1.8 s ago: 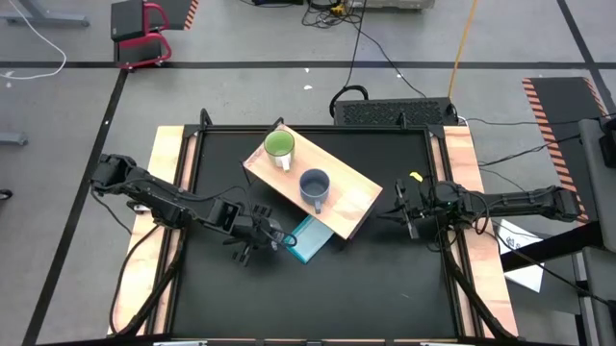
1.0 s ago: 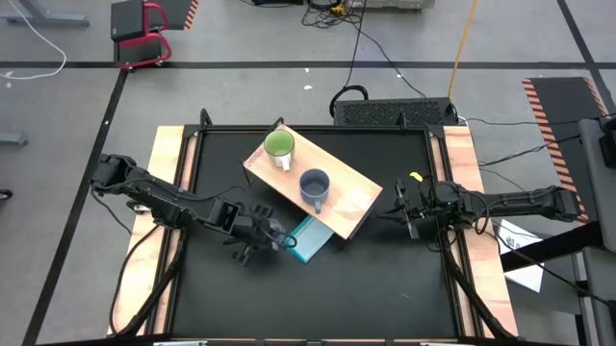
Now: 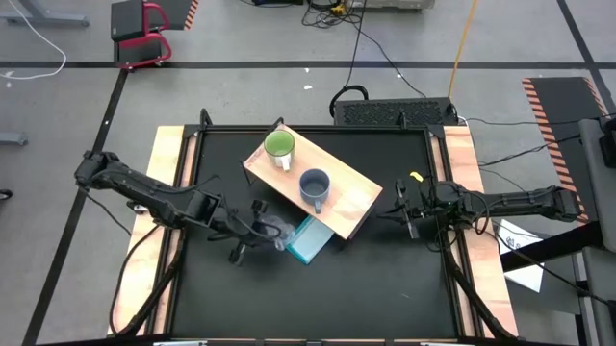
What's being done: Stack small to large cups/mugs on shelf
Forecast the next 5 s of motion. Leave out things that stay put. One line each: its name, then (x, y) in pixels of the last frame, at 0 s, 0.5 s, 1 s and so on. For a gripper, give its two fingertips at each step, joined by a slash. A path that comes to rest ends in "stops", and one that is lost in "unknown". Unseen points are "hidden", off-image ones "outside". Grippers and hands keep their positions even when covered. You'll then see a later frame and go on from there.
clear plastic cup: (276, 233) (289, 227) (300, 220) (318, 206) (340, 189) (344, 182) (346, 178) (342, 186) (346, 196) (345, 199) (346, 202)
left gripper: (272, 238)/(270, 242) (283, 235)/(281, 238) (293, 230)/(292, 233) (313, 215)/(311, 219) (336, 200)/(334, 204) (341, 191)/(338, 195) (343, 186)/(341, 189) (339, 195)/(336, 198) (343, 204)/(340, 207) (341, 207)/(338, 210) (342, 209)/(339, 212)

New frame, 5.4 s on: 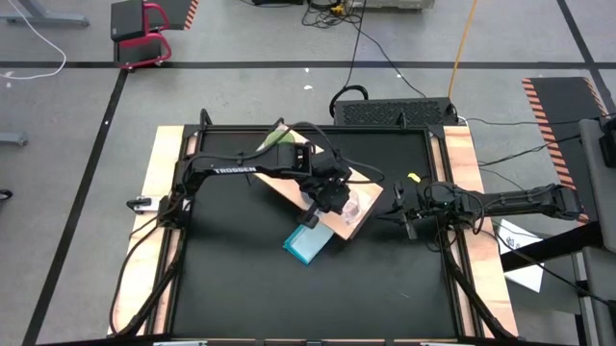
left gripper: (343, 211)/(340, 214) (344, 211)/(341, 214) (347, 207)/(340, 215) (344, 201)/(334, 211) (316, 188)/(308, 200) (279, 189)/(272, 201) (265, 192)/(260, 202) (257, 196)/(255, 203) (256, 208)/(255, 211) (251, 220)/(250, 222) (248, 217)/(248, 220)

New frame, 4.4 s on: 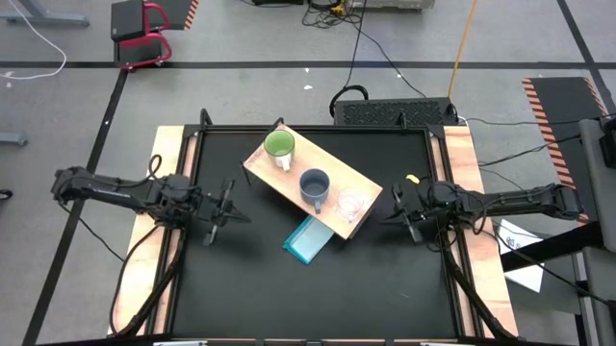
left gripper: (251, 220)/(250, 223) (249, 218)/(248, 220) (246, 215)/(246, 218) (244, 212)/(244, 215) (245, 210)/(245, 213) (246, 207)/(246, 210) stops

